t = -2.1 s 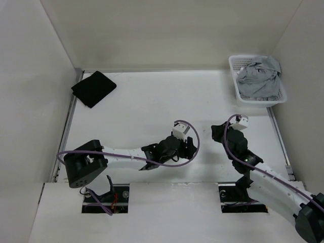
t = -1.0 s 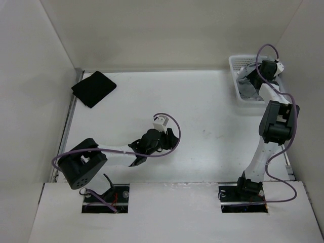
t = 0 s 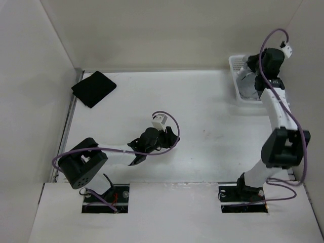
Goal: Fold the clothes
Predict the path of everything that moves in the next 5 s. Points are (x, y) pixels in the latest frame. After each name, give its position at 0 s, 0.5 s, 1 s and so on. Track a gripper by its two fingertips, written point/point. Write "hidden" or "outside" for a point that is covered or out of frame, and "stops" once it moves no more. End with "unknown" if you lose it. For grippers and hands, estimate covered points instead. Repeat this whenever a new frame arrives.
grey tank top: (257, 77) (239, 86) (202, 143) (183, 123) (174, 109) (174, 109) (174, 109) (174, 110) (172, 110) stops
robot's left gripper: (173, 136)/(179, 138) (157, 124)/(162, 124) (132, 120)/(137, 117) (135, 128)/(140, 125) (143, 140)/(149, 139) (145, 142)/(150, 140) (148, 142)/(151, 141) (147, 143)/(150, 142) (143, 141)/(144, 141) stops
robot's right gripper: (251, 56)/(251, 56) (306, 18)/(306, 18) (191, 48)/(191, 48) (184, 53)/(190, 56) (192, 87)/(192, 87) (195, 113)/(196, 113) (196, 118)/(200, 120) (200, 125)/(204, 126) (201, 137)/(205, 138) (195, 143)/(199, 145) (193, 144)/(195, 144)

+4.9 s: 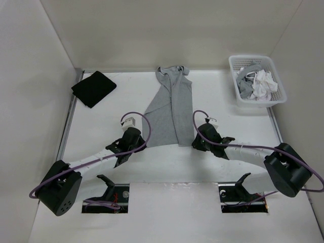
grey tank top: (172, 110) (169, 116) (167, 122) (166, 126) (162, 71) (159, 62) (157, 98) (156, 131) (157, 119) (157, 111) (157, 111)
robot's left gripper: (144, 143)/(146, 142) (144, 139)/(145, 139) (118, 99)/(119, 98) (104, 73)/(105, 72) (111, 53)/(112, 52) (88, 22)/(89, 21) (110, 120)/(111, 120) (110, 137)/(111, 136) (114, 84)/(116, 83) (117, 113)/(121, 109) (119, 138)/(122, 133)
robot's right gripper: (193, 144)/(194, 145) (197, 136)/(197, 136) (242, 104)/(242, 104) (227, 81)/(227, 81) (211, 34)/(211, 34) (234, 18)/(234, 18) (206, 125)/(206, 125) (197, 154)/(197, 154) (200, 86)/(200, 86) (195, 111)/(195, 111) (192, 132)/(195, 132)

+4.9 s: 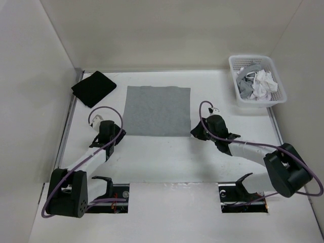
grey tank top: (157, 111) (157, 111) (157, 111) (157, 111) (159, 114) (163, 130) (165, 140) (167, 130) (168, 129) (168, 133) (168, 134)
robot's left gripper: (119, 135)/(123, 130) (119, 134)/(122, 131) (120, 134)/(120, 133) (120, 134)/(120, 133) (121, 132)/(122, 131) (107, 108)/(108, 107) (120, 109)/(121, 108) (127, 96)/(128, 95) (125, 121)/(126, 121) (125, 140)/(127, 139) (126, 138)/(128, 136)
robot's right gripper: (191, 131)/(192, 131) (191, 134)/(195, 135) (190, 136)/(194, 138) (188, 134)/(190, 136) (191, 131)/(191, 131) (213, 124)/(213, 124) (207, 109)/(207, 109) (203, 95)/(203, 95) (207, 125)/(207, 125) (206, 140)/(206, 140) (205, 135)/(210, 139)

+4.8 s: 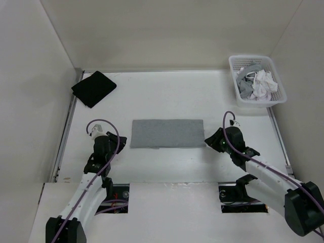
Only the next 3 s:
grey tank top: (168, 134) (168, 134) (171, 133) (176, 130) (175, 130) (172, 131) (170, 133)
robot's left gripper: (123, 139)/(125, 138) (130, 137)/(132, 136) (136, 133)/(138, 131) (143, 131)/(145, 130) (137, 126)/(138, 124) (144, 130)/(146, 128) (136, 135)/(141, 133)
robot's right gripper: (205, 140)/(208, 142) (203, 136)/(208, 140) (204, 133)/(204, 133) (198, 112)/(198, 112) (156, 128)/(158, 128) (171, 127)/(171, 127) (212, 126)/(218, 129)

